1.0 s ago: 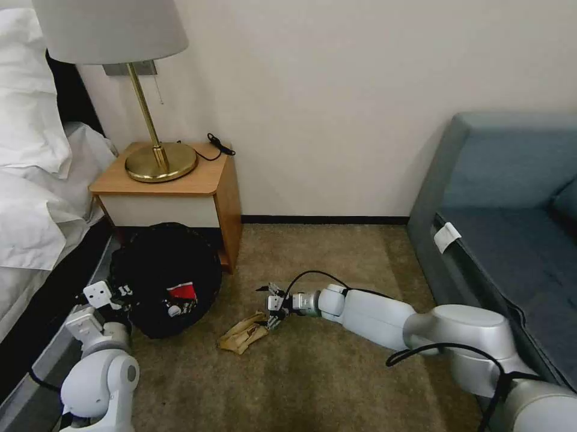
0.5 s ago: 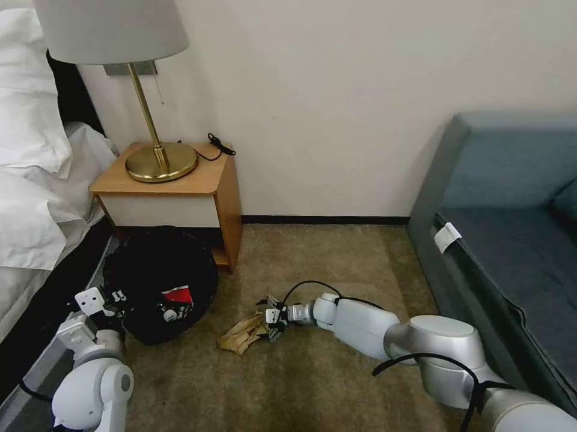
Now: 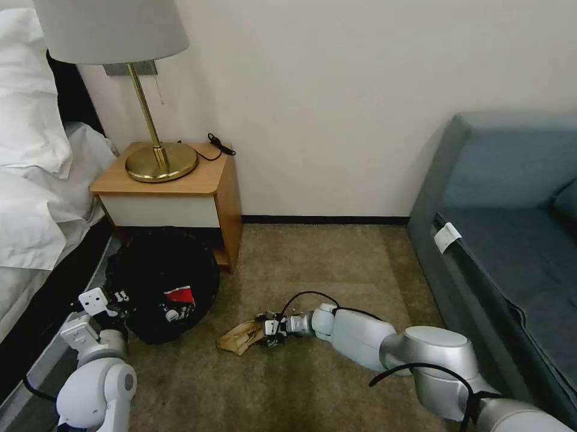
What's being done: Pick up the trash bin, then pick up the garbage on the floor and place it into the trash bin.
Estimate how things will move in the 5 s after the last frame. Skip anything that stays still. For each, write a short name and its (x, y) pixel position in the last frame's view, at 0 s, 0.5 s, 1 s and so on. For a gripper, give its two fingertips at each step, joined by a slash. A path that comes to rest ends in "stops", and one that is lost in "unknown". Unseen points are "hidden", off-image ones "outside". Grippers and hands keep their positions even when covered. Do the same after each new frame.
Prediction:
trash bin with black liner: (162, 285) (164, 284) (166, 284) (170, 286) (175, 288) (178, 289) (179, 289) (180, 290) (186, 303) (195, 320) (192, 314)
crumpled brown paper bag: (243, 335) (246, 327) (249, 318) (243, 260) (221, 213) (168, 258) (177, 289) (184, 305) (192, 318) (200, 333) (197, 325)
robot's left gripper: (117, 286)/(119, 285) (120, 286)/(121, 285) (121, 284)/(122, 283) (126, 284)/(127, 284) (135, 287)/(137, 286) (139, 285)/(140, 285) (140, 284)/(141, 284) (139, 285)/(141, 284) (145, 297)/(146, 296) (155, 325)/(156, 324) (149, 316)/(158, 311)
robot's right gripper: (259, 320)/(259, 342) (259, 324)/(259, 330) (263, 320)/(263, 320) (308, 253)/(308, 253) (233, 217)/(233, 218) (192, 269)/(191, 269) (201, 271)/(196, 281) (215, 250)/(196, 279) (278, 199)/(245, 222) (299, 200)/(264, 222) (308, 202)/(272, 222)

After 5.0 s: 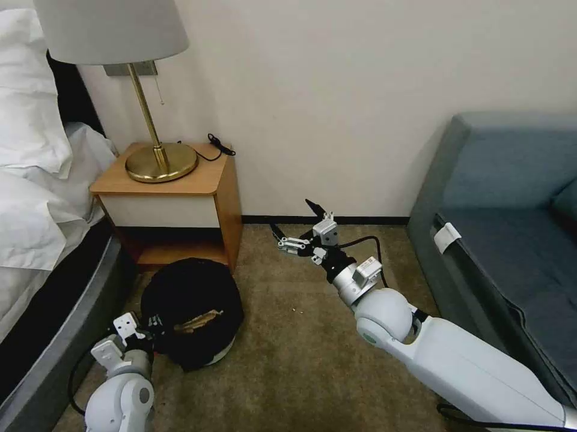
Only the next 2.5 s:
robot's left gripper: (149, 316)/(158, 311) (126, 284)/(159, 276) (125, 270)/(169, 266) (138, 269)/(181, 268) (143, 273)/(186, 272) (143, 272)/(186, 271)
robot's right gripper: (308, 202)/(272, 222) (334, 202)/(296, 215) (416, 210)/(369, 212) (436, 242)/(385, 236) (430, 246)/(379, 241) (429, 246)/(379, 241)

